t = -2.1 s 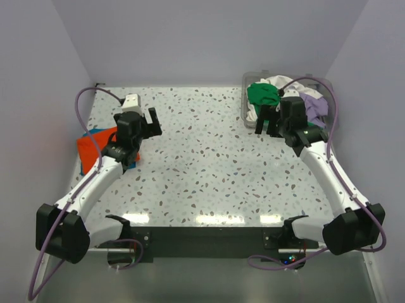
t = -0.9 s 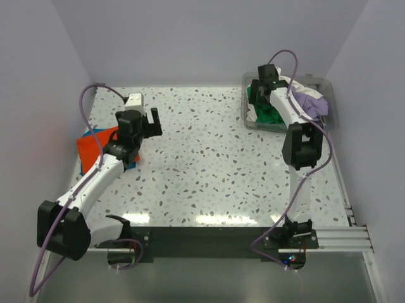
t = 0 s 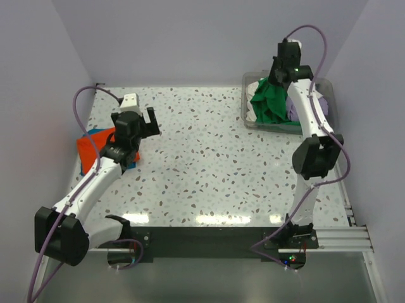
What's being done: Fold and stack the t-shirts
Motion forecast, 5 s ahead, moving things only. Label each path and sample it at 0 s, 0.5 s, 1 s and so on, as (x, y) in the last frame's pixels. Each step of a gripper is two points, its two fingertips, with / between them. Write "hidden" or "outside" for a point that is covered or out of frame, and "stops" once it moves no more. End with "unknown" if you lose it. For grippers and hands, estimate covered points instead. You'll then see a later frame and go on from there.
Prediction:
green t-shirt: (271, 104) (249, 119) (227, 133) (207, 146) (207, 146) (207, 146) (207, 146) (208, 147) (208, 148) (206, 152) (204, 154)
robot's left gripper: (132, 125)/(154, 120) (132, 127)/(155, 122) (130, 126)/(153, 121) (133, 139)/(154, 134) (150, 152)/(169, 149) (152, 161)/(170, 158) (152, 161)/(170, 158) (157, 146)/(175, 142) (147, 130)/(165, 125) (152, 140)/(170, 137) (169, 160)/(185, 158)
robot's right gripper: (274, 79)/(274, 79) (240, 35)/(240, 35) (226, 24)/(226, 24) (231, 151)/(246, 153) (231, 155)/(244, 156) (212, 161)/(225, 161) (198, 163)/(205, 163) (196, 143)/(196, 143) (181, 148)/(183, 146) (217, 156)/(229, 154) (240, 163)/(251, 163)

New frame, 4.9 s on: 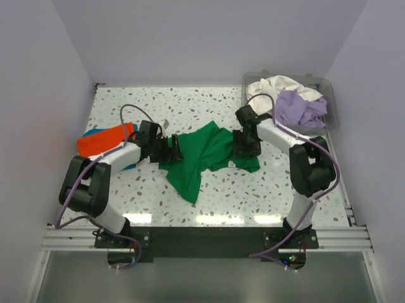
green t-shirt: (204, 155) (204, 153) (209, 146) (211, 148) (211, 148) (211, 148) (207, 141) (201, 146) stops
robot's left gripper: (167, 161)/(183, 158) (180, 157)/(182, 157) (179, 132)/(181, 132) (163, 142)/(177, 142) (168, 172)/(176, 171) (173, 174)/(173, 174) (139, 106)/(139, 106) (130, 130)/(130, 130) (133, 134)/(133, 134) stops
robot's right gripper: (237, 158)/(249, 158) (246, 162)/(246, 162) (258, 167)/(259, 167) (259, 173)/(260, 172) (257, 174)/(258, 174) (257, 176)/(258, 176) (262, 145)/(262, 145) (269, 153)/(284, 153) (251, 172)/(263, 174) (249, 176)/(256, 176) (252, 170)/(252, 170)

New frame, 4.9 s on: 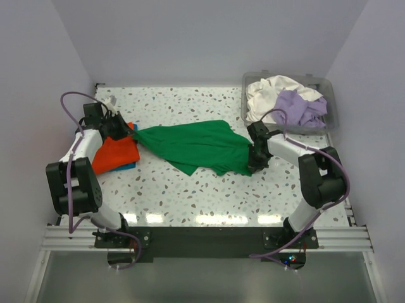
green t-shirt: (200, 146) (200, 146) (201, 145) (201, 142) (201, 145) (205, 149) (205, 149) (205, 149) (203, 147) (205, 115) (219, 101)
robot's left gripper: (135, 133)/(135, 133) (135, 132)/(135, 132) (133, 130)/(133, 130) (125, 116)/(125, 116) (125, 122)/(125, 122) (136, 138)/(136, 138) (135, 136)/(135, 136) (136, 136)/(136, 136) (138, 132)/(138, 132) (130, 78)/(130, 78) (87, 43)/(87, 43)
robot's right gripper: (252, 172)/(252, 172) (253, 159)/(253, 159) (257, 146)/(257, 146) (265, 131)/(265, 131) (265, 139)/(265, 139) (248, 151)/(259, 153) (251, 175)/(259, 176) (253, 176)/(255, 177) (253, 147)/(253, 147) (274, 63)/(274, 63) (352, 17)/(352, 17)

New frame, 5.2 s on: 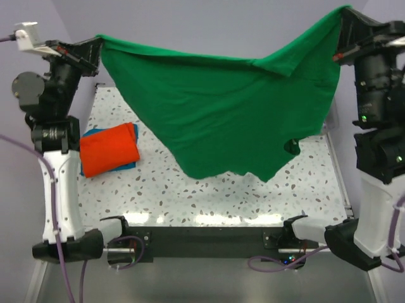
green t-shirt: (230, 103) (206, 113) (213, 68) (220, 94) (192, 142) (182, 154) (183, 155) (187, 155) (198, 155) (206, 155) (209, 153)
robot's left gripper: (99, 38)/(99, 38) (123, 54)/(123, 54) (91, 41)/(91, 41) (60, 41)/(60, 41) (130, 106)/(141, 97) (130, 108)/(144, 101) (132, 130)/(147, 123) (131, 137)/(147, 131) (149, 140)/(164, 136) (160, 130)/(173, 126) (168, 122)/(182, 119)
robot's right gripper: (343, 4)/(343, 4) (270, 28)/(270, 28) outside outside (251, 66)/(271, 67) (245, 85)/(266, 88) (220, 151)/(237, 152) (221, 152)/(239, 153) (240, 155)/(259, 156) (246, 155)/(265, 158) (250, 156)/(269, 159)

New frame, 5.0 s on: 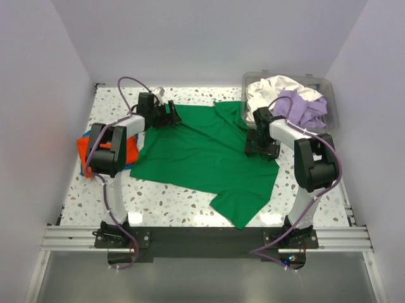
robot's left gripper: (167, 123)/(181, 119) (138, 153)/(152, 147) (126, 169)/(133, 165) (128, 176)/(135, 172) (135, 173)/(135, 173) (136, 167)/(136, 167) (137, 167)/(137, 167) (137, 168)/(137, 168) (137, 168)/(137, 168) (136, 169)/(136, 169) (134, 174)/(134, 174)
robot's right gripper: (250, 156)/(269, 159) (251, 157)/(270, 160) (250, 158)/(269, 162) (250, 158)/(269, 162) (248, 157)/(267, 160) (244, 200)/(259, 200) (241, 223)/(252, 223) (238, 229)/(247, 228) (243, 229)/(246, 229) (246, 228)/(246, 228) (255, 228)/(255, 228)

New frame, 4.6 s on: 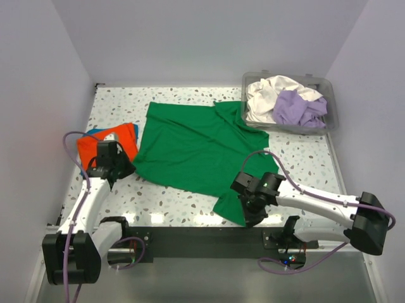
green t-shirt: (208, 155) (206, 158) (207, 158) (208, 153) (206, 145) (206, 144) (206, 143) (206, 143) (206, 143) (206, 143) (211, 146)
robot's left gripper: (135, 168)/(135, 168) (134, 177)/(134, 177) (138, 176)/(138, 176) (140, 158)/(141, 158) (138, 144)/(139, 144) (139, 140)/(139, 140) (139, 139)/(140, 139) (137, 132)/(148, 125) (159, 138)/(171, 133) (161, 139)/(172, 134) (157, 142)/(170, 138)
robot's right gripper: (247, 227)/(247, 227) (256, 227)/(256, 227) (250, 216)/(250, 216) (248, 177)/(248, 177) (253, 149)/(253, 149) (260, 142)/(260, 142) (260, 140)/(260, 140) (249, 135)/(265, 135) (264, 171)/(278, 173) (267, 177)/(276, 179) (278, 182)/(278, 182)

